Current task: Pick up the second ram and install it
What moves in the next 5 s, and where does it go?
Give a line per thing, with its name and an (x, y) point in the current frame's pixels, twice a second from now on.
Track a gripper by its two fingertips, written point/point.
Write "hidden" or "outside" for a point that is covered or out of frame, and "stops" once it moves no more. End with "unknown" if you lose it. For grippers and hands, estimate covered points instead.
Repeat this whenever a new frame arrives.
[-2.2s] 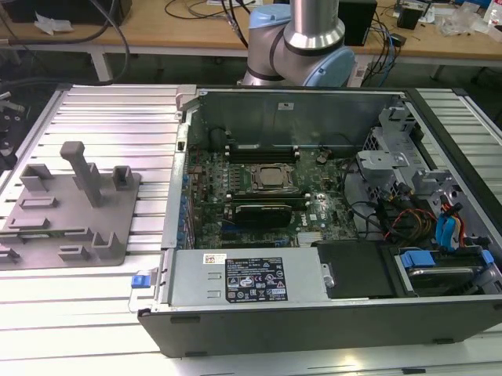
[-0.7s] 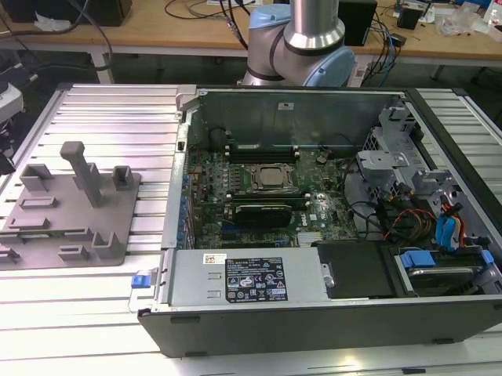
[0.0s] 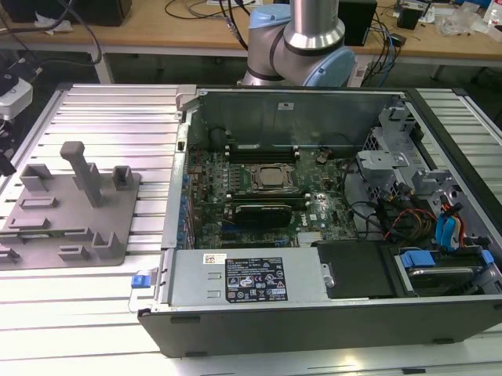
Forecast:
gripper: (11, 182)/(11, 182) (11, 183)/(11, 183) (11, 185)/(11, 185) (12, 187)/(12, 187) (12, 188)/(12, 188) (13, 191)/(13, 191) (16, 197)/(16, 197) (17, 200)/(17, 200) (19, 202)/(19, 202) stops

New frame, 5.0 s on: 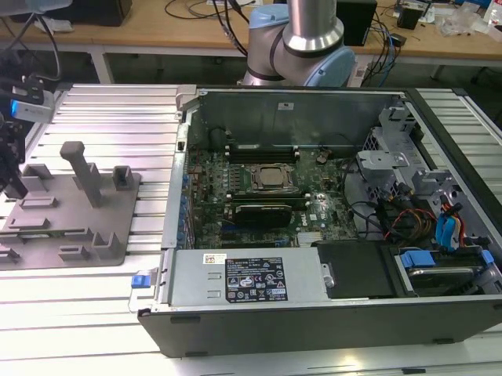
gripper: (20, 205)/(20, 205) (22, 206)/(22, 206) (24, 210)/(24, 210) (25, 216)/(25, 216) (26, 221)/(26, 221) (26, 222)/(26, 222) (27, 225)/(27, 225) (29, 230)/(29, 230) (32, 235)/(32, 235) (32, 236)/(32, 236) (35, 232)/(30, 241)

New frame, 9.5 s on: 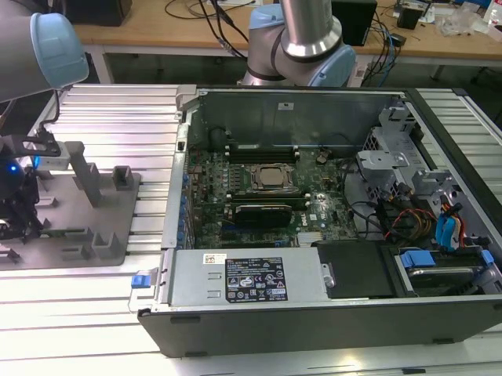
green RAM stick: (42, 233) (42, 233) (41, 232) (39, 228) (37, 225) (36, 221) (33, 216) (31, 211) (29, 204) (27, 197) (24, 188)
gripper: (35, 239)/(34, 244) (34, 242)/(34, 242) (35, 242)/(35, 242) (33, 240)/(33, 240) (31, 237)/(31, 237) (26, 231)/(26, 231) (21, 224)/(21, 224) (16, 218)/(16, 218) (10, 211)/(10, 211) (5, 205)/(5, 205) outside

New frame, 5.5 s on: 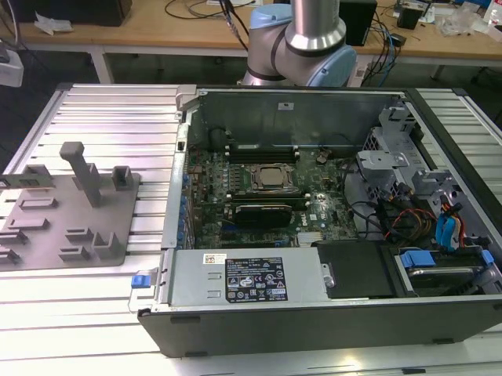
green RAM stick: (23, 181) (20, 171) (18, 163) (17, 158) (15, 150) (15, 146) (20, 146) (26, 146) (33, 146) (40, 146) (48, 146)
gripper: outside outside outside outside outside outside outside outside (6, 156)/(6, 156) (21, 156)/(21, 156) (40, 156)/(40, 156)

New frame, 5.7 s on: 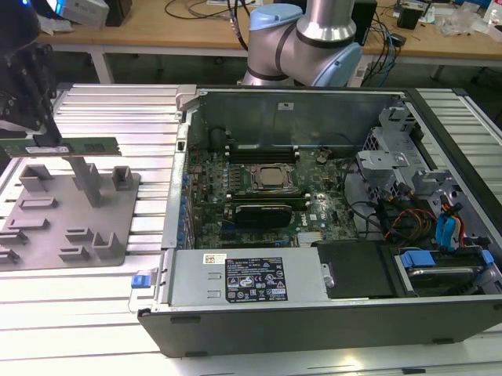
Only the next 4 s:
green RAM stick: (59, 146) (75, 146) (96, 146) (122, 146) (146, 146) (170, 146) (198, 146) (223, 146) (246, 146)
gripper: (59, 156)/(59, 156) (71, 156)/(71, 156) (90, 156)/(90, 156) (115, 156)/(115, 156) (138, 155)/(138, 155) (165, 155)/(165, 155) (191, 155)/(191, 155) (213, 155)/(213, 155) (230, 155)/(230, 155)

